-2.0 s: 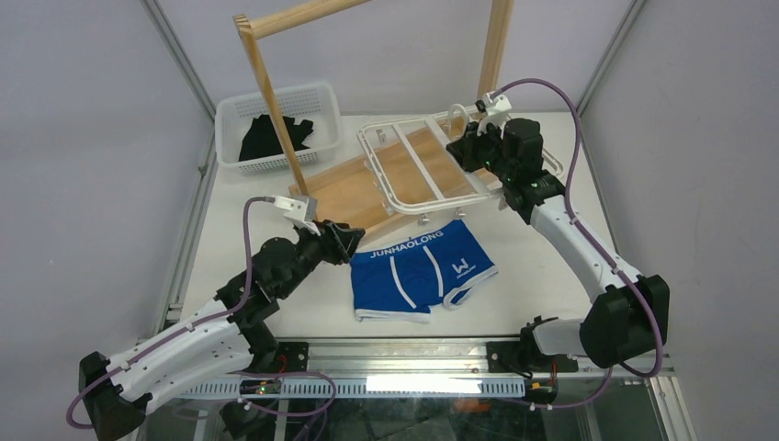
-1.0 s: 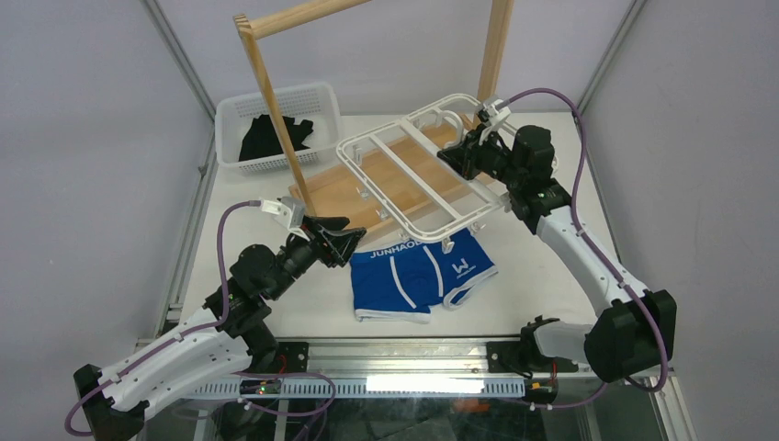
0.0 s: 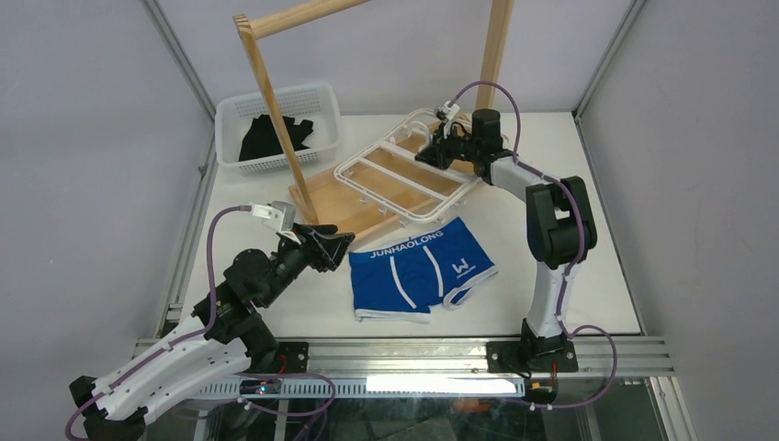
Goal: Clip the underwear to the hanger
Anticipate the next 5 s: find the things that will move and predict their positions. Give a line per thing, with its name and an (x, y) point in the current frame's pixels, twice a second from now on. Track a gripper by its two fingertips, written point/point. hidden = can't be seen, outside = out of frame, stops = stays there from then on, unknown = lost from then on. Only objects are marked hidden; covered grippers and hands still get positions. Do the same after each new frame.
robot's right gripper: (417, 155)/(418, 154) (423, 172)/(432, 163) (449, 150)/(463, 141) (402, 220)/(414, 209) (392, 232)/(403, 222) (386, 234)/(396, 224) (387, 230)/(397, 219) (390, 241)/(401, 228) (393, 237)/(400, 230) (395, 240)/(400, 233) (403, 234)/(406, 230)

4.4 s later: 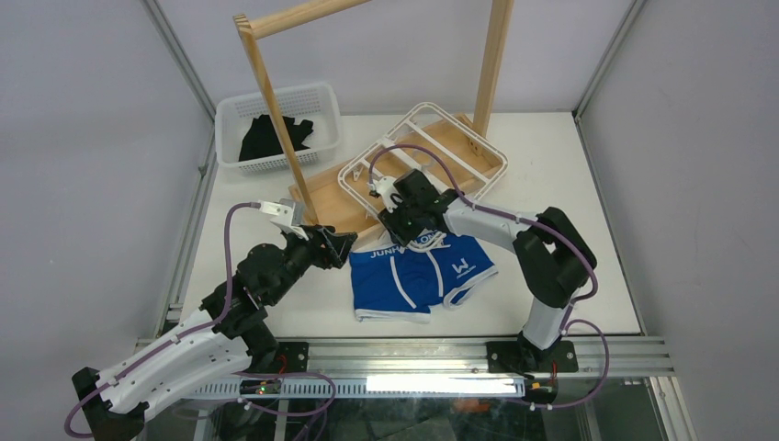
robot's left gripper: (335, 228)/(356, 233) (338, 229)/(364, 234) (349, 231)/(373, 239) (347, 232)/(371, 239) (345, 236)/(369, 242) (338, 234)/(362, 239) (335, 234)/(359, 239) (333, 235)/(357, 240) (330, 235)/(355, 239) (334, 233)/(358, 238) (347, 233)/(370, 242)
robot's right gripper: (394, 240)/(401, 232) (401, 235)/(404, 231) (413, 230)/(416, 226) (417, 236)/(420, 232) (417, 241)/(420, 237) (409, 238)/(420, 225) (389, 228)/(399, 214) (382, 228)/(392, 214) (385, 222)/(387, 220) (392, 221)/(395, 217) (401, 212)/(403, 208)

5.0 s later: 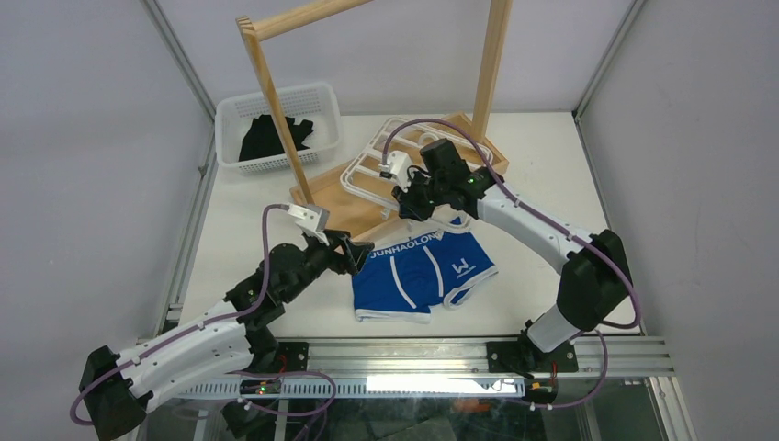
white clip hanger: (420, 173) (425, 174) (427, 179) (430, 182) (432, 183) stops
robot's left gripper: (349, 233)/(373, 243) (368, 230)/(391, 251) (384, 224)/(403, 248) (390, 212)/(404, 239) (399, 208)/(410, 234) (406, 206)/(414, 232) (406, 217)/(413, 245) (405, 211)/(415, 238) (413, 203)/(420, 233) (418, 203)/(424, 234) (419, 205)/(423, 231)
robot's right gripper: (402, 212)/(404, 208) (419, 207)/(421, 203) (423, 213)/(425, 209) stops

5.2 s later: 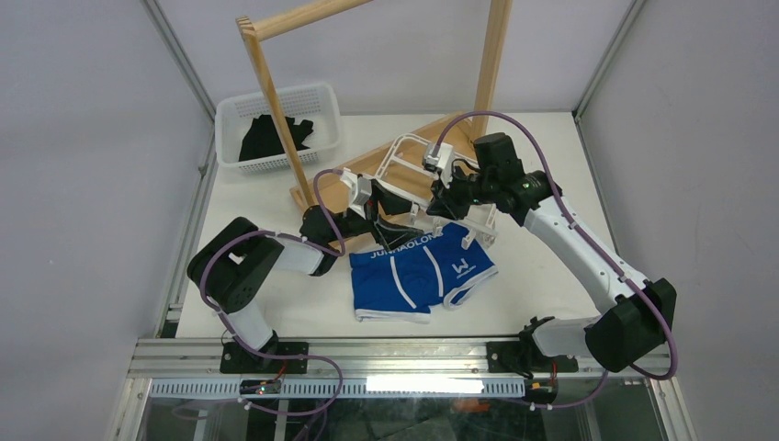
white clip hanger: (436, 188) (436, 189) (437, 190) (437, 189) (439, 187) (447, 183) (455, 181) (466, 186) (474, 193) stops
robot's left gripper: (419, 206)/(423, 229) (421, 209)/(424, 224) (422, 213)/(423, 220) (422, 210)/(423, 217) (417, 203)/(420, 209) (417, 198)/(422, 201) (413, 195)/(419, 197) (420, 213)/(426, 214) (423, 219)/(430, 220) stops
robot's right gripper: (427, 211)/(429, 206) (427, 211)/(428, 207) (426, 213)/(427, 208) (425, 211)/(427, 207) (423, 208)/(426, 202) (423, 214)/(431, 198) (430, 208)/(442, 196) (409, 243)/(421, 236) (420, 245)/(436, 240) (421, 236)/(438, 235) (415, 237)/(431, 235)

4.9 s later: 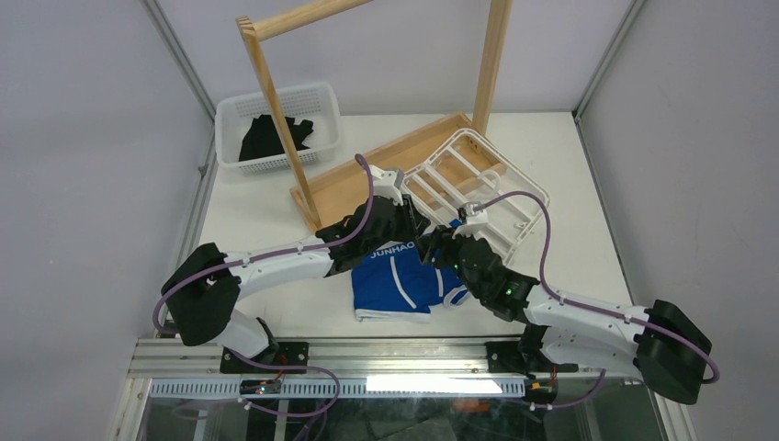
robot's left gripper: (422, 222)/(429, 222) (424, 222)/(430, 222) (427, 222)/(432, 223) (424, 226)/(442, 228) (417, 220)/(434, 224) (427, 223)/(436, 228) (433, 224)/(440, 229) (436, 223)/(439, 225) (439, 226)/(443, 227) (438, 224)/(442, 225) (433, 220)/(437, 221)
robot's right gripper: (415, 237)/(432, 235) (414, 234)/(426, 233) (424, 233)/(424, 233) (427, 235)/(427, 235) (430, 237)/(430, 237) (429, 240)/(429, 240) (428, 242)/(429, 242) (428, 243)/(429, 243) (425, 244)/(437, 241) (429, 239)/(444, 236) (435, 239)/(453, 236)

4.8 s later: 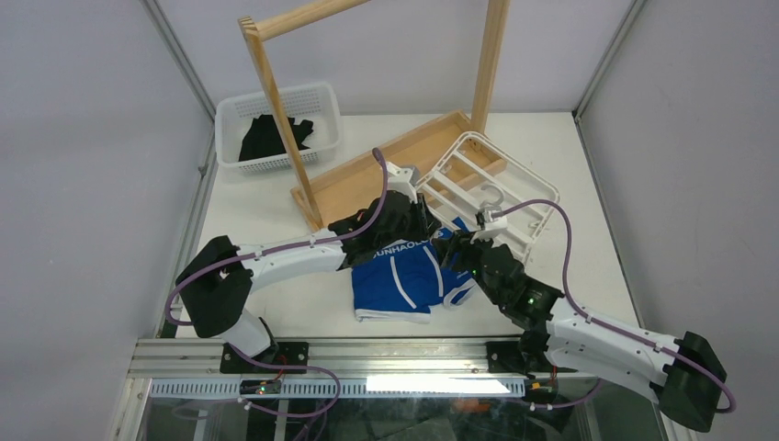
white clip hanger: (487, 197) (486, 197) (486, 197) (486, 196) (488, 199) (490, 203) (492, 206) (494, 209) stops
robot's left gripper: (434, 222)/(438, 223) (432, 218)/(436, 218) (432, 218)/(436, 218) (433, 217)/(437, 217) (420, 216)/(445, 218) (423, 223)/(442, 235) (444, 233)/(453, 243) (453, 241)/(459, 249) (455, 239)/(462, 246) (460, 238)/(466, 243) (465, 239)/(465, 239)
robot's right gripper: (434, 239)/(451, 236) (429, 237)/(448, 235) (425, 235)/(442, 232) (432, 232)/(433, 232) (439, 236)/(441, 236) (451, 246)/(452, 245) (456, 255)/(458, 255) stops

